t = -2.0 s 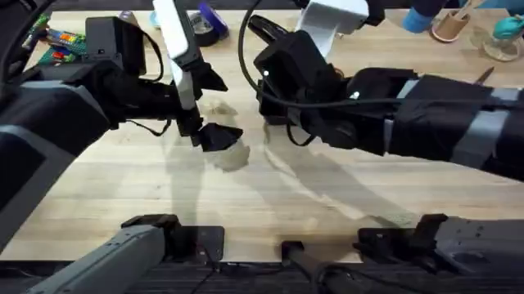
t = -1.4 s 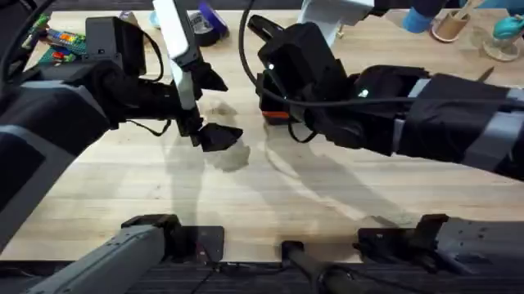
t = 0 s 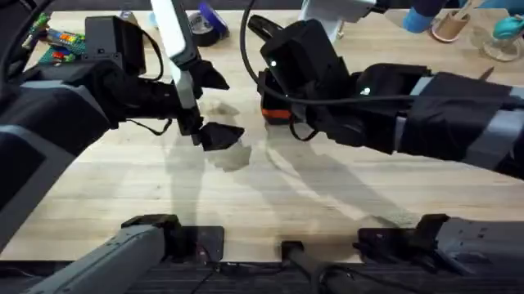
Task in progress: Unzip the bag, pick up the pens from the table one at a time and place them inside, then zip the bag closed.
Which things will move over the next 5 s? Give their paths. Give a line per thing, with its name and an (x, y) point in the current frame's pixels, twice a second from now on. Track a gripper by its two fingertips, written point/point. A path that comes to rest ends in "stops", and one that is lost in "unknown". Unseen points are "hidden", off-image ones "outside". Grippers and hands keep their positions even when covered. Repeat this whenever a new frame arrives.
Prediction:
robot's left gripper: (229, 89)/(243, 126) (242, 86)/(253, 121) (254, 84)/(261, 117) (265, 82)/(269, 117) (271, 83)/(275, 117) (280, 84)/(283, 113) (278, 91)/(280, 104) (280, 99)/(280, 99) stops
robot's right gripper: (272, 80)/(272, 80) (272, 80)/(272, 80) (271, 80)/(272, 80) (271, 80)/(272, 80) (271, 80)/(272, 80) (273, 79)/(273, 79) (273, 79)/(273, 79) (273, 79)/(273, 79) (281, 78)/(281, 78) (298, 71)/(298, 71) (302, 69)/(307, 70)

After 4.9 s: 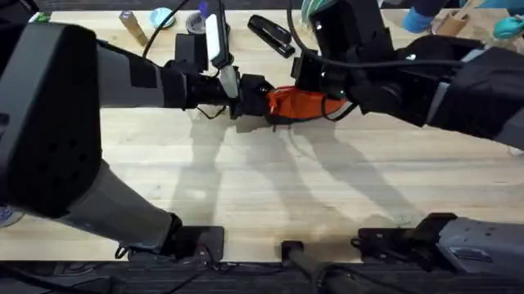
robot's left gripper: (280, 99)/(280, 99) (280, 99)/(280, 99) (278, 85)/(284, 117) (262, 78)/(272, 110) (246, 85)/(257, 119) (238, 100)/(244, 138) (231, 97)/(238, 135) stops
robot's right gripper: (304, 70)/(304, 70) (287, 57)/(327, 65) (287, 60)/(328, 68) (284, 63)/(326, 69) (279, 64)/(323, 69) (262, 87)/(305, 89) (254, 98)/(298, 101) (254, 108)/(295, 112) (247, 110)/(286, 115) (242, 107)/(280, 112) (246, 100)/(283, 106)

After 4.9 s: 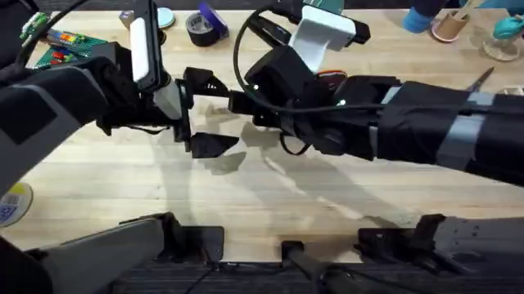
robot's left gripper: (231, 97)/(238, 135) (231, 97)/(238, 135) (231, 97)/(238, 135) (231, 97)/(238, 135) (231, 97)/(238, 135) (231, 97)/(238, 135) (231, 96)/(238, 134) (228, 81)/(239, 118) (249, 82)/(258, 113) (267, 84)/(275, 114) (272, 84)/(281, 114)
robot's right gripper: (245, 101)/(282, 107) (242, 100)/(278, 106) (248, 99)/(278, 104) (264, 100)/(266, 100) (265, 100)/(265, 100) (268, 90)/(268, 90) stops

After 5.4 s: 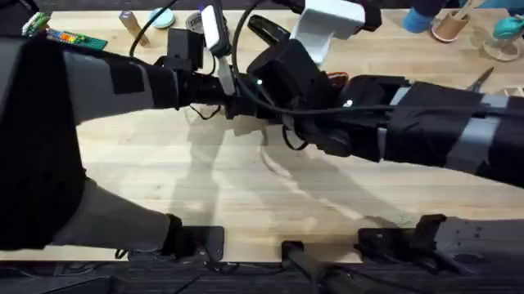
robot's left gripper: (275, 98)/(275, 99) (275, 98)/(275, 98) (275, 98)/(275, 98) (274, 98)/(274, 98) (274, 98)/(274, 98) (276, 99)/(276, 99) (277, 99)/(277, 99) (277, 99)/(277, 100) (276, 99)/(276, 99) (276, 99)/(276, 101) (253, 81)/(268, 106)
robot's right gripper: (268, 90)/(268, 90) (269, 91)/(269, 91) (287, 83)/(288, 83) (316, 77)/(316, 77) (345, 72)/(345, 72) (363, 79)/(363, 79) (361, 95)/(361, 95) (361, 94)/(361, 94) (367, 50)/(399, 74) (361, 64)/(396, 85) (359, 69)/(398, 82)

